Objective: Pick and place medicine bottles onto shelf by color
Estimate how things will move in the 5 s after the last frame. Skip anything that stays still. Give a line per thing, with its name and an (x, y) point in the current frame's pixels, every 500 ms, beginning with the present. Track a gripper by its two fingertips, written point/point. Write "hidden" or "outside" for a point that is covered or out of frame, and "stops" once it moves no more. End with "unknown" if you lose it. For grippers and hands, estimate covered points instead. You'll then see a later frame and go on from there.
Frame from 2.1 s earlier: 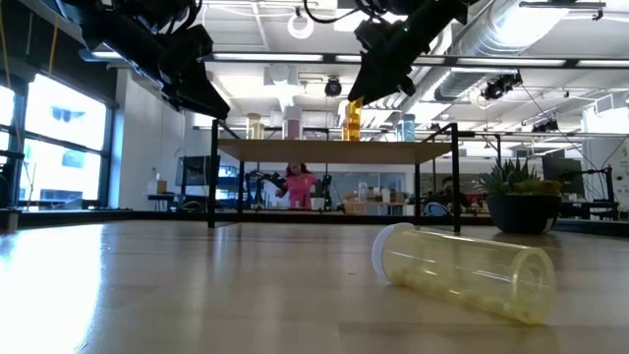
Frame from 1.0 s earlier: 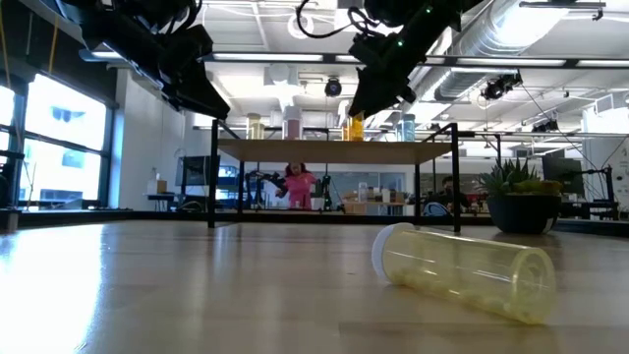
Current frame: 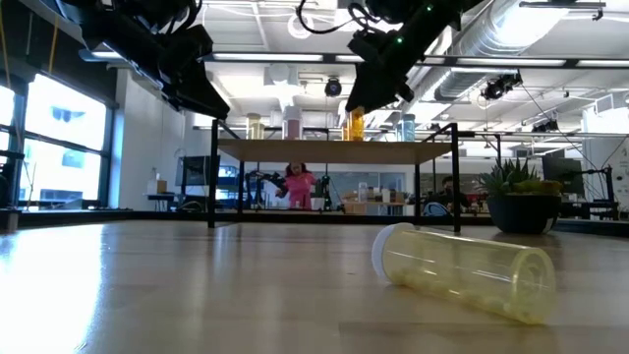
yellow medicine bottle: (464, 272) (464, 272) (464, 272) (464, 272) (464, 272) (464, 272) (464, 272) (464, 272) (461, 271) (457, 268) (368, 180)
robot's left gripper: (226, 118)/(228, 113) (226, 119)/(228, 113) (227, 117)/(227, 109) (224, 101)/(218, 84) (198, 80)/(184, 53) (156, 70)/(134, 35) (140, 62)/(113, 22) stops
robot's right gripper: (347, 111)/(355, 116) (351, 80)/(358, 88) (372, 66)/(378, 77) (403, 38)/(407, 55) (413, 11)/(419, 41) outside outside (474, 6)/(484, 67) (475, 173)/(498, 196) (459, 307)/(487, 302) (407, 256)/(422, 256)

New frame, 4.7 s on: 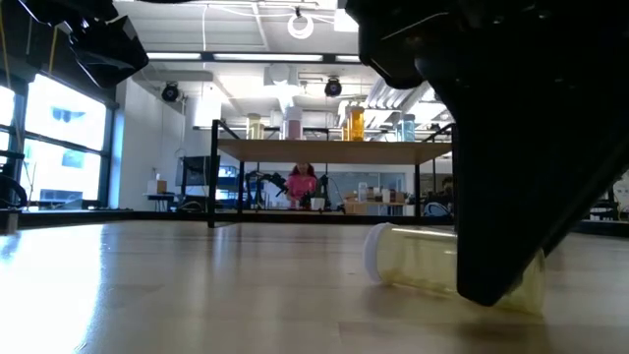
yellow medicine bottle: (455, 266) (311, 123) (220, 3) (203, 9) (196, 19) (198, 30) (198, 32) (196, 31) (201, 43) (215, 62) (229, 64)
robot's left gripper: (140, 62)/(114, 21) (144, 59)/(112, 21) (142, 43)/outside (181, 10)/outside (195, 13)/outside (204, 39)/(178, 12) (198, 34)/(181, 16) (196, 32)/(183, 18) (198, 46)/(186, 36) (221, 58)/(218, 54) (225, 51)/(227, 48)
robot's right gripper: (470, 308)/(485, 303) (324, 157)/(347, 169) (213, 12)/(236, 30) (204, 12)/(221, 24) (200, 32)/(215, 40) (203, 45)/(218, 51) (205, 47)/(219, 53) (202, 48)/(217, 54) (208, 7)/(233, 24) (291, 1)/(304, 6) (352, 38)/(362, 37)

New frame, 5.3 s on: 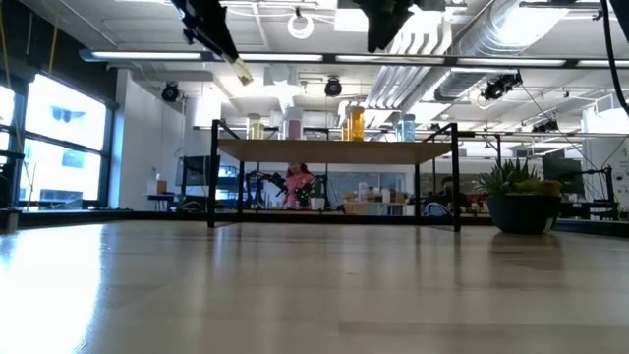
yellow medicine bottle: (238, 66) (245, 96) (246, 119) (247, 124) (246, 124) (246, 124) (246, 124) (248, 124) (251, 124) stops
robot's left gripper: (233, 61)/(236, 59) (245, 91)/(247, 89) (244, 117)/(246, 115) (242, 118)/(244, 116) (243, 113)/(244, 111) (243, 114)/(244, 112) (244, 117)/(245, 115) (244, 117)/(245, 115) (244, 117)/(246, 115) (239, 102)/(242, 99) (238, 74)/(242, 69)
robot's right gripper: (370, 52)/(380, 49) (375, 54)/(384, 51) (376, 54)/(384, 51) (376, 54)/(384, 51) (376, 54)/(384, 51) (376, 54)/(384, 51) (376, 54)/(384, 51) (376, 54)/(384, 51) (376, 54)/(384, 51) (377, 54)/(385, 51) (383, 58)/(389, 57)

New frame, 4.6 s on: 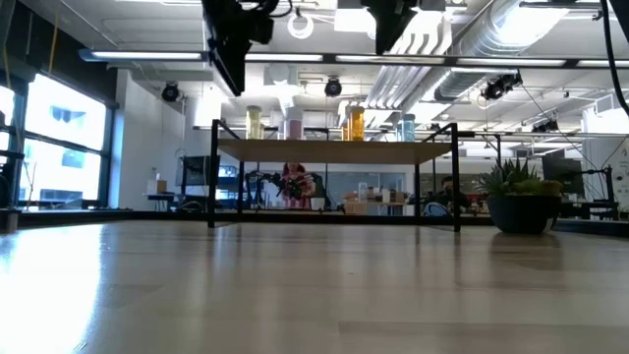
robot's left gripper: (238, 96)/(241, 93) (236, 77)/(239, 71) (236, 90)/(240, 82) (230, 115)/(231, 102) (201, 98)/(200, 77) (174, 83)/(171, 52) (170, 81)/(167, 49) (170, 82)/(166, 51) (170, 82)/(166, 51) (174, 82)/(169, 53) (181, 80)/(175, 54)
robot's right gripper: (379, 55)/(386, 51) (388, 61)/(392, 61) (448, 76)/(448, 77) (524, 101)/(513, 106) outside/(574, 37) outside outside outside outside outside outside

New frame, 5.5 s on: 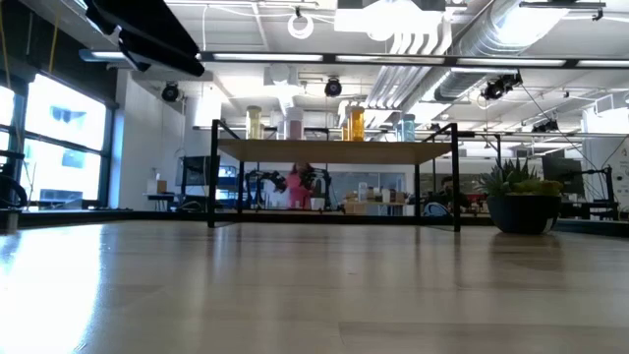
dark purple medicine bottle: hidden hidden (459, 29) (488, 64) (473, 89) (450, 91) (436, 84) (422, 77) (425, 95) (419, 114) (418, 122)
robot's left gripper: (202, 72)/(196, 56) (226, 55)/(226, 52) (234, 68)/(238, 71) (238, 77)/(245, 81) (240, 81)/(249, 85) (242, 84)/(250, 89) stops
robot's right gripper: outside outside (457, 18)/(463, 16) (481, 59)/(488, 60) (470, 73)/(478, 78) (424, 88)/(431, 91) (389, 57)/(394, 59) (414, 66)/(417, 69) (420, 81)/(423, 85) (412, 102)/(416, 105) (412, 113)/(417, 115)

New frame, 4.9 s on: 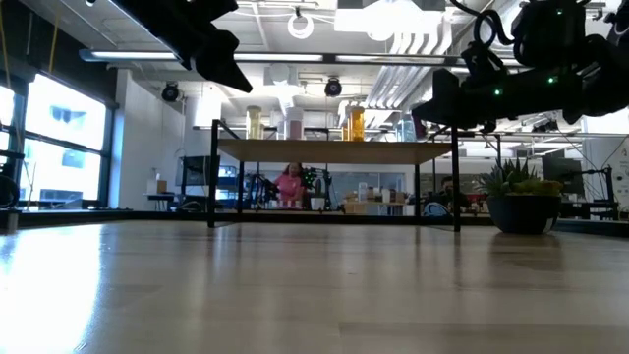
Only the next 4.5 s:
robot's left gripper: (243, 85)/(251, 90) (243, 85)/(251, 90) (243, 85)/(251, 90) (243, 85)/(251, 90) (243, 85)/(251, 90) (243, 85)/(251, 90) (243, 85)/(251, 90) (243, 85)/(251, 90) (234, 92)/(235, 90) (222, 117)/(221, 111)
robot's right gripper: (412, 113)/(416, 115) (397, 118)/(403, 119) (406, 119)/(413, 119) (408, 120)/(418, 121) (407, 122)/(420, 123) (408, 118)/(420, 119) (411, 117)/(423, 118) (418, 112)/(431, 113) (411, 84)/(422, 89) (430, 30)/(436, 38)

